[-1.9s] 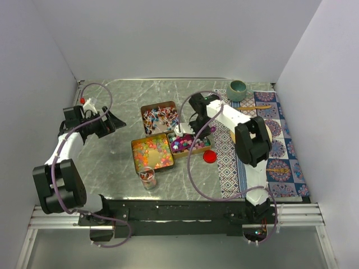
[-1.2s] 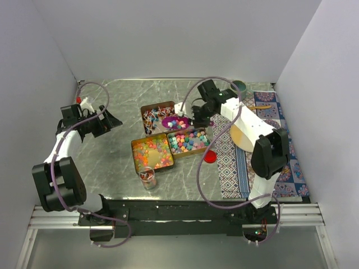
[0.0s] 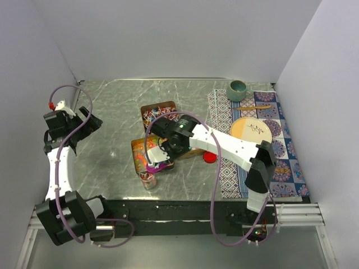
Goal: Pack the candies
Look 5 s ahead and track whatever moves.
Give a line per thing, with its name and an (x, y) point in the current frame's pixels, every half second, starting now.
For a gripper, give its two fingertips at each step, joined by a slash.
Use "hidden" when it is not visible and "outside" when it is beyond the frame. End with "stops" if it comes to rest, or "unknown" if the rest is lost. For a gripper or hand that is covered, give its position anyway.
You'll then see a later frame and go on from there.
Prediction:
purple plastic scoop: (165, 160) (165, 162) (164, 162) (164, 159) (165, 155) (167, 152) (170, 149) (175, 137) (181, 122) (187, 107) (190, 104)
robot's left gripper: (86, 131)/(101, 121) (85, 130)/(100, 120) (86, 130)/(100, 120) (86, 130)/(100, 120) (87, 130)/(101, 119) (87, 129)/(101, 119) (86, 128)/(100, 118) (86, 128)/(100, 118) (92, 120)/(107, 114) (96, 130)/(111, 124) (97, 131)/(111, 123)
robot's right gripper: (181, 152)/(178, 147) (180, 149)/(176, 145) (178, 146)/(175, 141) (176, 144)/(172, 140) (176, 144)/(172, 139) (176, 143)/(172, 139) (176, 146)/(172, 142) (177, 139)/(173, 134) (206, 102)/(209, 98) (195, 106)/(197, 103) (195, 111)/(198, 106)

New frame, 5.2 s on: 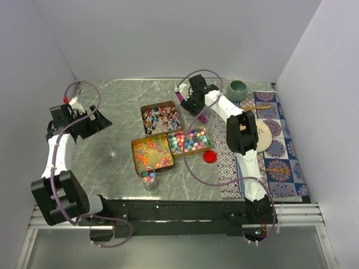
robot's left gripper: (97, 130)/(111, 123) (97, 129)/(111, 122) (97, 131)/(111, 124) (98, 136)/(112, 128) (97, 137)/(111, 129) (94, 139)/(108, 130) (92, 140)/(105, 131) (90, 139)/(104, 130) (91, 132)/(102, 121) (86, 122)/(98, 112) (79, 121)/(91, 110)
robot's right gripper: (193, 115)/(197, 108) (208, 120)/(217, 108) (212, 149)/(220, 135) (208, 157)/(217, 144) (207, 162)/(216, 150) (204, 163)/(214, 152) (203, 161)/(213, 151) (204, 162)/(213, 153) (195, 142)/(201, 131) (161, 174)/(154, 161) (155, 176)/(147, 164)

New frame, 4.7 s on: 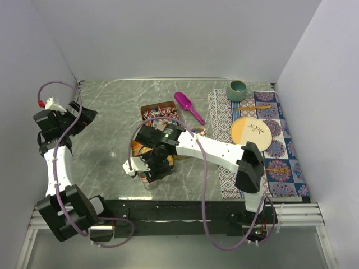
clear candy jar: (148, 178) (148, 178) (148, 178) (149, 178) (150, 178) (150, 178) (167, 175) (184, 171) (199, 168) (198, 171) (199, 172)
robot's left gripper: (84, 122)/(96, 112) (79, 121)/(91, 110) (80, 121)/(91, 110) (81, 121)/(92, 110) (81, 121)/(92, 110) (83, 121)/(94, 110) (94, 117)/(107, 111) (139, 129)/(151, 136) (157, 163)/(169, 171) (176, 177)/(183, 196) (182, 171)/(190, 189)
robot's right gripper: (160, 178)/(152, 166) (153, 177)/(144, 166) (152, 179)/(144, 167) (152, 178)/(143, 167) (153, 180)/(144, 168) (153, 182)/(145, 170) (170, 181)/(164, 168) (193, 174)/(189, 160) (201, 173)/(198, 160) (199, 173)/(198, 160) (201, 178)/(199, 160)

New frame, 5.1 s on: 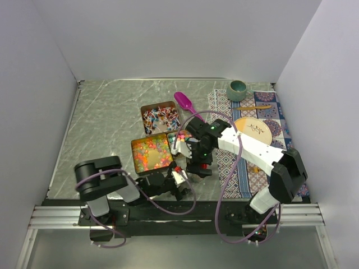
red jar lid: (200, 165) (201, 166) (202, 169) (203, 171) stops
robot's left gripper: (185, 171)/(193, 189) (198, 169)/(207, 186) (201, 173)/(206, 185) (201, 173)/(207, 185) stops
robot's right gripper: (202, 177)/(200, 159) (215, 174)/(215, 155) (212, 175)/(209, 156) (208, 179)/(199, 161) (225, 190)/(216, 171) (219, 174)/(213, 155) (205, 157)/(205, 157) (202, 175)/(202, 175) (204, 165)/(204, 165) (205, 165)/(205, 165) (214, 157)/(213, 153)

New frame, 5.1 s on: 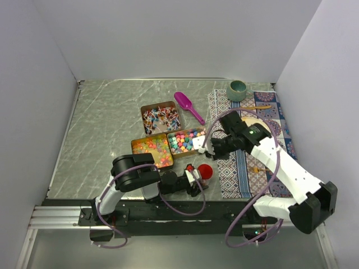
robot's right gripper: (208, 157)/(208, 157) (204, 174)/(204, 174) (212, 162)/(210, 156) (217, 181)/(205, 163) (212, 179)/(200, 165) (208, 180)/(204, 167) (220, 183)/(218, 164) (215, 167)/(204, 149) (213, 175)/(197, 161) (214, 176)/(199, 162) (217, 177)/(202, 162)

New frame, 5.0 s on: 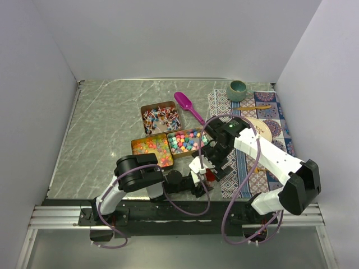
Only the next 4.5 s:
robot's left gripper: (209, 176)/(213, 189) (209, 176)/(213, 189) (210, 177)/(214, 190) (210, 177)/(214, 190) (209, 176)/(215, 188) (209, 174)/(215, 185) (210, 172)/(216, 183) (204, 172)/(213, 188) (188, 183)/(195, 202) (128, 92)/(150, 94)
robot's right gripper: (217, 177)/(202, 163) (217, 178)/(206, 168) (215, 183)/(210, 170) (213, 183)/(212, 170) (212, 181)/(213, 169) (211, 179)/(213, 167) (222, 181)/(224, 165) (228, 179)/(231, 160) (223, 140)/(238, 123) (225, 110)/(246, 108)

